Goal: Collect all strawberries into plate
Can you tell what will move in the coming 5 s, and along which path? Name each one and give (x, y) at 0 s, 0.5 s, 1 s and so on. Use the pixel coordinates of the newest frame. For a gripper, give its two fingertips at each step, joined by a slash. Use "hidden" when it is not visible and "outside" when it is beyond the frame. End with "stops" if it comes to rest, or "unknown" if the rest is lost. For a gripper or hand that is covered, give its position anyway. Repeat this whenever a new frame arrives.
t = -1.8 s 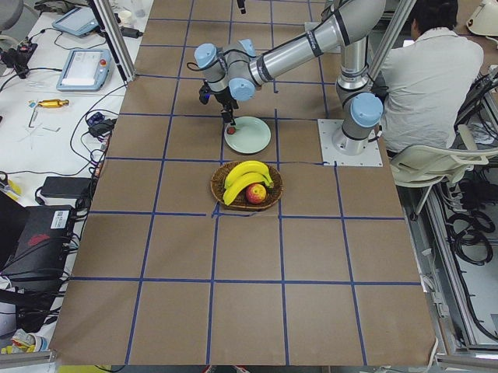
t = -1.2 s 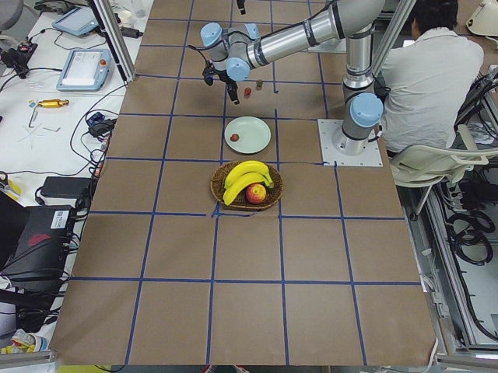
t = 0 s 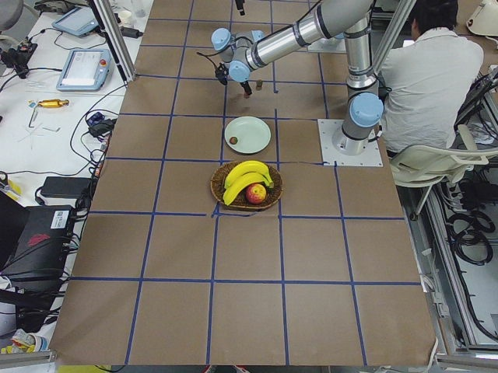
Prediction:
red strawberry: (247, 92) (243, 91) (239, 89) (236, 97) (239, 111) (250, 121) (251, 122) stops
robot's left gripper: (252, 95)/(246, 84) (252, 95)/(249, 88) (245, 90)/(244, 86) (237, 101)/(237, 96) (240, 120)/(242, 115) (241, 130)/(246, 118) (234, 115)/(237, 101) (243, 92)/(240, 78) (256, 81)/(250, 69) (261, 86)/(255, 74) (264, 87)/(258, 75)

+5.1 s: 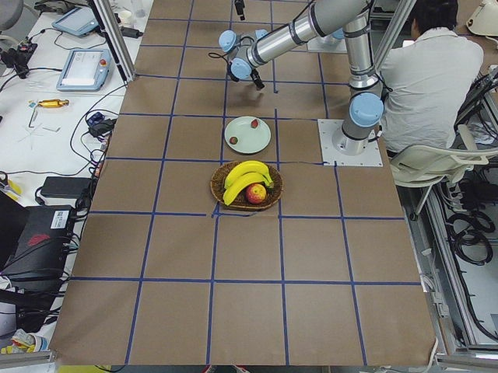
red strawberry: (259, 84) (255, 82) (250, 80) (243, 98) (235, 120) (231, 133) (236, 129) (240, 126) stops
robot's left gripper: (264, 87)/(258, 76) (262, 85)/(261, 80) (254, 83)/(252, 78) (242, 96)/(241, 91) (235, 120)/(237, 114) (228, 123)/(232, 110) (204, 99)/(210, 84) (199, 90)/(206, 74) (197, 91)/(204, 75) (207, 94)/(213, 79) (219, 84)/(222, 69)
robot's right gripper: (244, 20)/(244, 9) (244, 21)/(244, 10) (243, 21)/(243, 9) (242, 21)/(242, 9) (242, 20)/(242, 9) (242, 19)/(242, 8) (243, 20)/(243, 9) (244, 20)/(244, 9) (245, 21)/(244, 9) (245, 18)/(245, 6) (246, 4)/outside

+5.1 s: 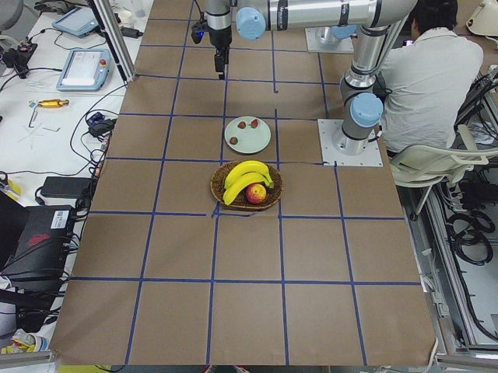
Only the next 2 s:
robot's left gripper: (223, 79)/(227, 65) (234, 69)/(236, 55) (238, 64)/(240, 49) (242, 63)/(244, 49) (243, 62)/(245, 48)

